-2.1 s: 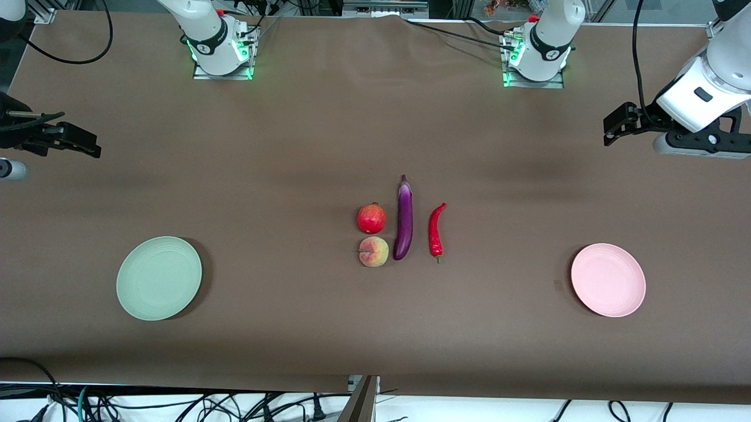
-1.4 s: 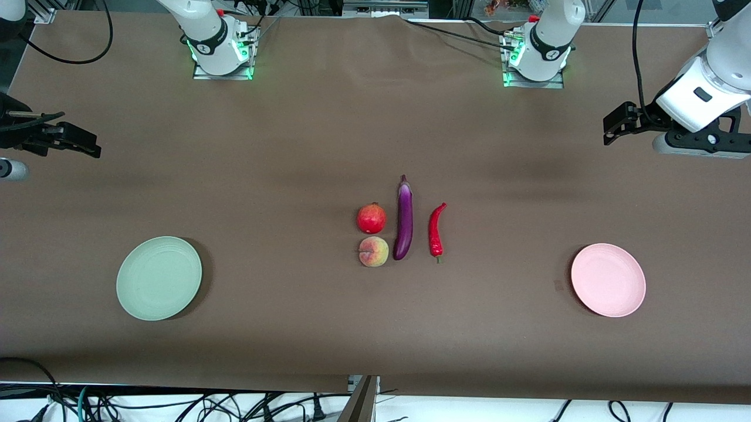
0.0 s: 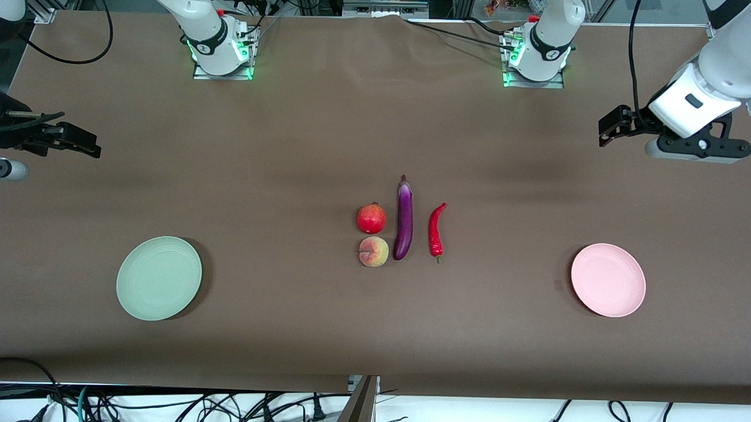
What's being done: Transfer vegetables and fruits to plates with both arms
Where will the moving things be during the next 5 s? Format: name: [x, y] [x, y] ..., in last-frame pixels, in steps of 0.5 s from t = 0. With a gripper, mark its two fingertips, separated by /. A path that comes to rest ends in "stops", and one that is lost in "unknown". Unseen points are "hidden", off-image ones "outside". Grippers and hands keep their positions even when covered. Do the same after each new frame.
red chili pepper: [437, 231] [437, 231] [437, 231] hidden hidden hidden [587, 250] [615, 264] [621, 276] [615, 278] [615, 278]
robot's left gripper: [602, 143]/[649, 147] [538, 190]/[578, 199] [457, 225]/[492, 231] [418, 230]/[448, 237] [424, 232]/[442, 237] [455, 239]/[463, 240] [556, 253]/[566, 254] [607, 272]/[617, 272] [609, 281]/[621, 280] [596, 282]/[631, 280] [513, 254]/[547, 258]
robot's right gripper: [48, 152]/[97, 154] [53, 155]/[101, 157] [87, 173]/[132, 172] [173, 206]/[213, 207] [258, 216]/[294, 219] [304, 221]/[338, 221] [335, 221]/[366, 221] [342, 221]/[373, 220] [347, 219]/[378, 218] [352, 215]/[382, 214] [354, 216]/[383, 215]

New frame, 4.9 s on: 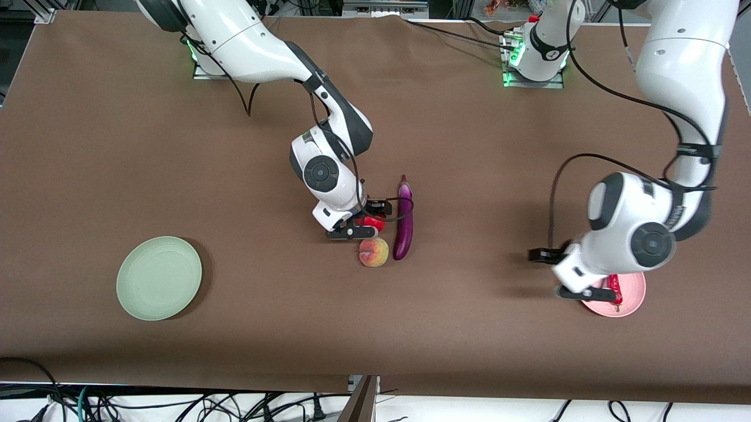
purple eggplant: [404, 219] [404, 219] [404, 219] [405, 219] [406, 219] [450, 226] [537, 240] [601, 253] [606, 260] stops
red pomegranate: [372, 218] [372, 218] [302, 232] [232, 246] [162, 261] [165, 270] [177, 267] [182, 262] stops
robot's left gripper: [530, 258]/[563, 261] [443, 231]/[477, 235] [417, 226]/[450, 230] [388, 217]/[417, 223] [399, 223]/[419, 228] [428, 229]/[441, 232] [546, 255]/[562, 256] [598, 271]/[614, 271] [597, 270]/[615, 271] [589, 272]/[625, 274] [599, 267]/[641, 268]
robot's right gripper: [354, 216]/[383, 215] [357, 218]/[382, 217] [322, 224]/[349, 223] [209, 247]/[237, 243] [145, 257]/[173, 251] [143, 274]/[175, 266] [202, 269]/[236, 261] [303, 252]/[335, 252] [351, 252]/[383, 252] [354, 255]/[385, 255] [358, 256]/[387, 255]

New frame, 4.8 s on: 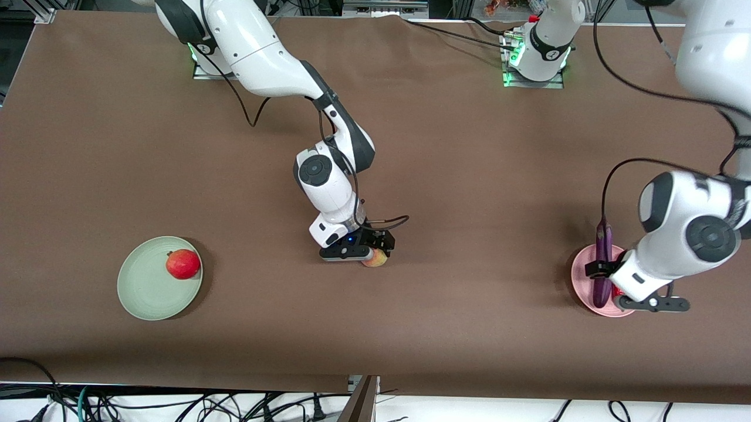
red pomegranate: [183, 264] [183, 264] [183, 264] [183, 264] [178, 265] [168, 266] [175, 264] stops
yellow-pink peach: [373, 251] [369, 254] [346, 256] [247, 258] [184, 262] [155, 262] [143, 262] [142, 266] [143, 272] [144, 277] [139, 280]
robot's left gripper: [591, 275]/[630, 276] [619, 242]/[664, 241] [633, 199]/[682, 197] [620, 168]/[668, 164] [618, 158]/[665, 155] [613, 155]/[660, 152] stops
robot's right gripper: [357, 256]/[387, 255] [361, 258]/[386, 257] [340, 261]/[366, 261] [220, 267]/[249, 261] [163, 267]/[191, 258] [135, 269]/[164, 258] [129, 270]/[158, 257] [112, 269]/[141, 256] [113, 275]/[141, 262] [127, 287]/[154, 274] [123, 280]/[155, 266]

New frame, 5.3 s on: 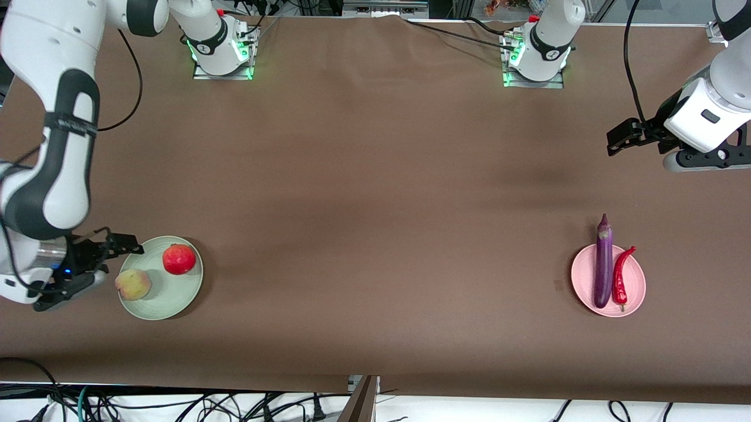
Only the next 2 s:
robot's right gripper: [108, 268]/[140, 251] [105, 218]/[148, 212] [85, 161]/[132, 157] [43, 132]/[94, 129] [61, 126]/[110, 125]

